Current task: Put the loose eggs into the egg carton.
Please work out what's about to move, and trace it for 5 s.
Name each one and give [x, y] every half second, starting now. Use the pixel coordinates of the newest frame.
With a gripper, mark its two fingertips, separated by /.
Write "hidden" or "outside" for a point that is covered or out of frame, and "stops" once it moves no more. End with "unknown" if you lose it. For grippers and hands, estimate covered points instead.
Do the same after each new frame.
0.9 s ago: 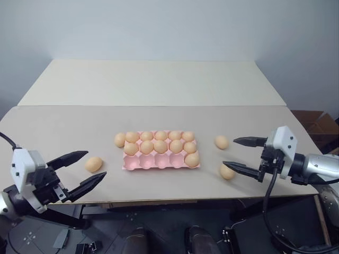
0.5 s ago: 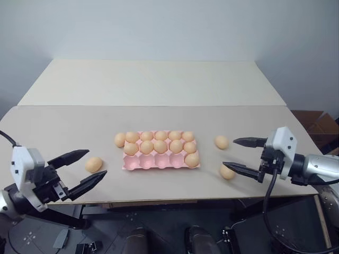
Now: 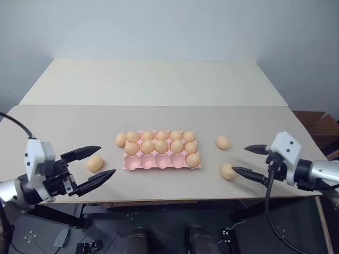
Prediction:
beige egg: [228, 171] [208, 164] [188, 156] [177, 157] [175, 159] stops
beige egg: [222, 142] [222, 142] [221, 142] hidden [220, 142] [219, 141] [221, 140] [182, 137] [163, 152] [160, 160] [160, 160]
left gripper: [101, 147]/[116, 169] [102, 147]/[117, 169] [104, 147]/[118, 169] [100, 148]/[114, 170] [89, 149]/[104, 169] [88, 147]/[103, 167] [90, 148]/[104, 168] [84, 154]/[99, 173] [79, 154]/[96, 174] [69, 156]/[88, 174] [74, 164]/[95, 170]
right gripper: [244, 149]/[231, 167] [218, 148]/[207, 163] [192, 146]/[183, 159] [191, 139]/[179, 155] [215, 135]/[200, 151] [228, 131]/[213, 146] [222, 133]/[212, 142] [184, 130]/[173, 140] [167, 140]/[154, 150] [202, 137]/[190, 157] [211, 142]/[201, 164]

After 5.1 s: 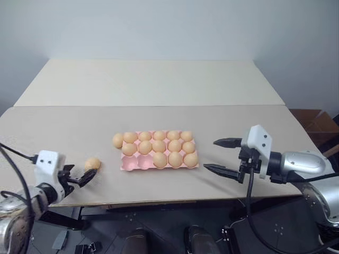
beige egg: [92, 165] [93, 164] [107, 156] [138, 159] [144, 160] stops
beige egg: [118, 140] [120, 140] [122, 139] hidden [118, 141] [121, 140] [119, 140] [115, 139] [112, 138] [115, 138] [122, 152]
left gripper: [75, 165]/[97, 169] [90, 159]/[105, 162] [105, 150]/[120, 157] [137, 147]/[150, 161] [97, 146]/[114, 161] [78, 160]/[96, 174] [101, 141]/[119, 149] [103, 138]/[119, 145] [105, 134]/[119, 141] [107, 131]/[120, 141] [93, 139]/[107, 153]
right gripper: [213, 143]/[203, 165] [212, 142]/[202, 165] [214, 140]/[202, 162] [213, 138]/[200, 160] [215, 140]/[202, 162] [220, 139]/[208, 160] stops

